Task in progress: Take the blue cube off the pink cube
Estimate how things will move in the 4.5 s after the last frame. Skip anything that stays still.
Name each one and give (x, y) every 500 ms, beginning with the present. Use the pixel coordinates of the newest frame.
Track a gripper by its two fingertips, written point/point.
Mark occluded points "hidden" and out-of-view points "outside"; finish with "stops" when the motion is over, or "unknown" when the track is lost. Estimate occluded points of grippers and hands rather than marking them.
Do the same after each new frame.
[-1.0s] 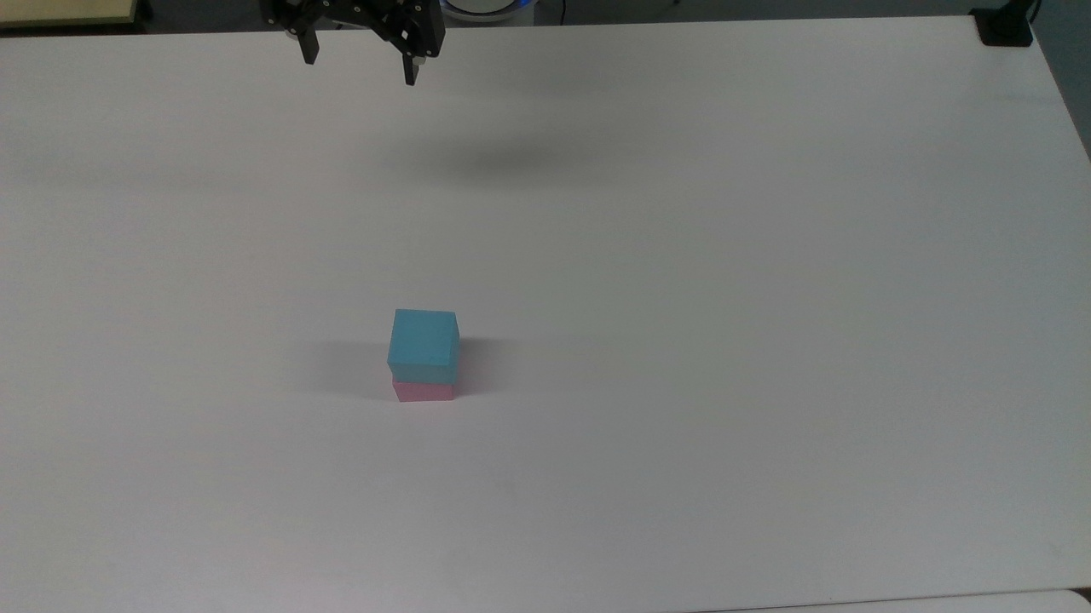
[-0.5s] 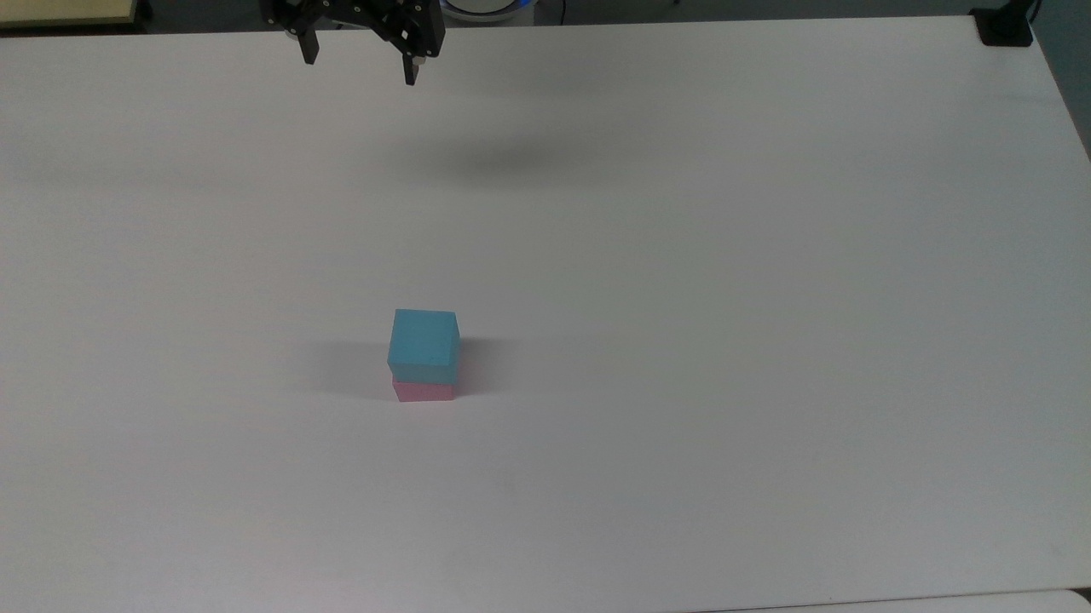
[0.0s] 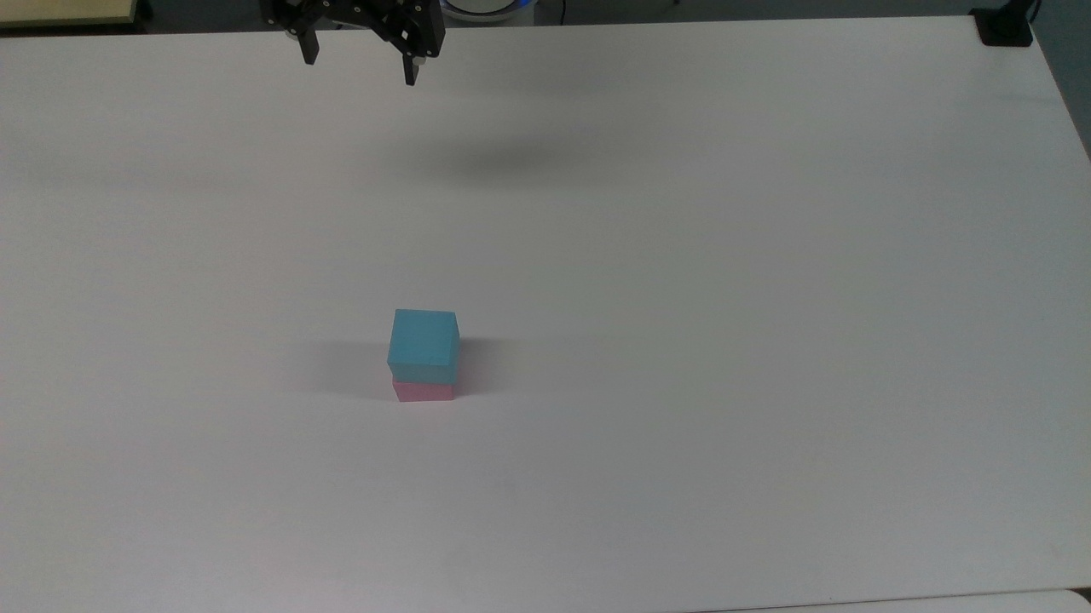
blue cube: (425, 346) (425, 346) (425, 346) (425, 346) (427, 347) (381, 331) (291, 308) (238, 313) stops
gripper: (316, 61)/(407, 79) (331, 126)/(423, 130) (347, 253)/(434, 258) (379, 315)/(462, 322) (397, 335)/(469, 344) (374, 327)/(428, 333) (240, 291)/(295, 296) (213, 304)/(264, 310) (202, 306)/(268, 314) (179, 270)/(263, 280)

